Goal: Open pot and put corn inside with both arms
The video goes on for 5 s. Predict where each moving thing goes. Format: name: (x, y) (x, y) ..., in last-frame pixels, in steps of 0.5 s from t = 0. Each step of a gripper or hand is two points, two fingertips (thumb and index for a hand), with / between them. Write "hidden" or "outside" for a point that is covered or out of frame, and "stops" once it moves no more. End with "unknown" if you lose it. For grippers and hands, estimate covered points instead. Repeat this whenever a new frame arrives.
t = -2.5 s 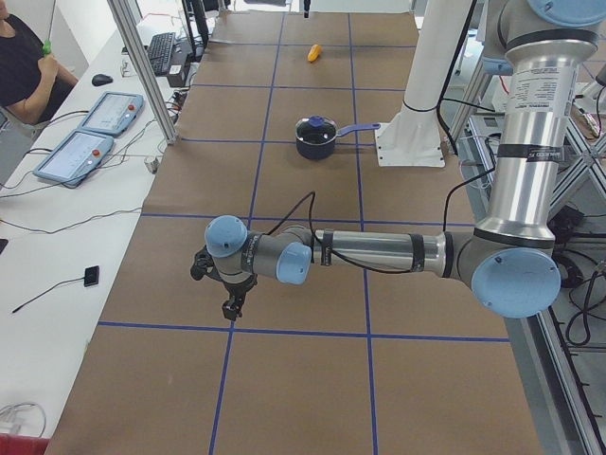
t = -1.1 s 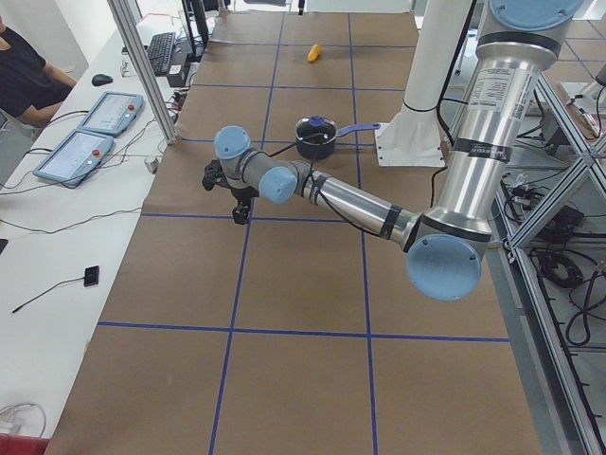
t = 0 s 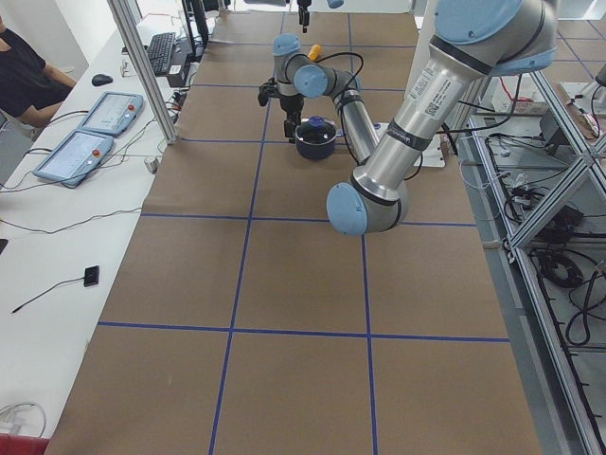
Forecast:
yellow corn cob: (313, 53) (313, 53) (313, 53) (313, 53) hidden hidden hidden hidden hidden hidden (303, 45)
robot's left gripper: (293, 142)/(298, 126) (298, 135)/(304, 120) (299, 133)/(306, 117) (302, 129)/(309, 113) (303, 126)/(310, 111) (303, 126)/(310, 111) (303, 125)/(310, 110) (303, 125)/(310, 110) (303, 125)/(310, 110) (304, 126)/(311, 111) (311, 126)/(318, 112)
robot's right gripper: (305, 33)/(302, 26) (308, 40)/(302, 32) (313, 45)/(304, 38) (317, 49)/(306, 43) (319, 53)/(307, 47) (322, 55)/(310, 49) (324, 55)/(313, 49) (322, 55)/(315, 52) (321, 54)/(315, 52) (317, 49)/(311, 46) (311, 46)/(305, 44)

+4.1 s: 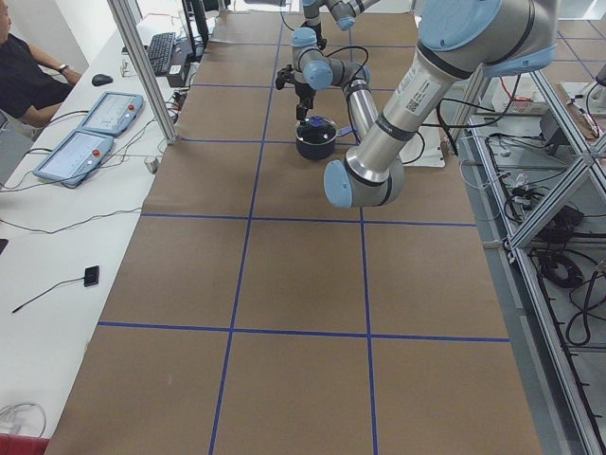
glass lid with blue knob: (316, 127) (316, 127) (316, 127) (316, 127) (316, 127) (316, 127) (312, 126) (305, 124) (294, 139) (283, 156) (273, 178)
yellow corn cob: hidden hidden (303, 45) (300, 44) (298, 44) (297, 44) (294, 49) (288, 59) hidden hidden hidden
human hand on the right: (76, 81)/(82, 81) outside outside outside (31, 57)/(39, 66) (24, 46)/(24, 54) (21, 40)/(16, 47) stops
robot's left gripper: (303, 125)/(310, 110) (304, 126)/(311, 111) (312, 127)/(320, 112) (314, 128)/(322, 114) (314, 129)/(321, 116) (315, 129)/(320, 118) (313, 126)/(317, 116) (304, 124)/(309, 114) (294, 132)/(300, 121) (281, 151)/(289, 140) (269, 175)/(278, 164)
robot's right gripper: (320, 54)/(314, 51) (315, 47)/(309, 44) (310, 47)/(304, 44) (308, 48)/(302, 45) (307, 48)/(302, 45) (307, 48)/(302, 45) (305, 49)/(300, 46) (300, 66)/(297, 63) (307, 88)/(304, 84) (316, 104)/(313, 100) (327, 114)/(323, 110)

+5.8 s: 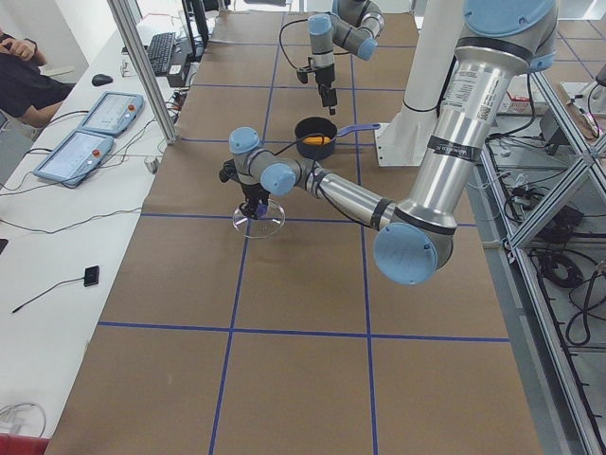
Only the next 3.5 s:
glass lid with blue knob: (259, 218) (263, 227) (268, 236) stops
robot's left gripper: (255, 217)/(265, 206) (256, 235)/(266, 223) (263, 238)/(273, 225) (264, 238)/(275, 222) (247, 242)/(261, 221) (226, 280)/(244, 255) (224, 313)/(243, 286) (223, 317)/(242, 289)
robot's right gripper: (332, 115)/(325, 108) (328, 113)/(321, 105) (326, 112)/(319, 104) (323, 110)/(317, 102) (301, 96)/(297, 88) (268, 61)/(265, 52) (264, 29)/(261, 18) (280, 6)/outside

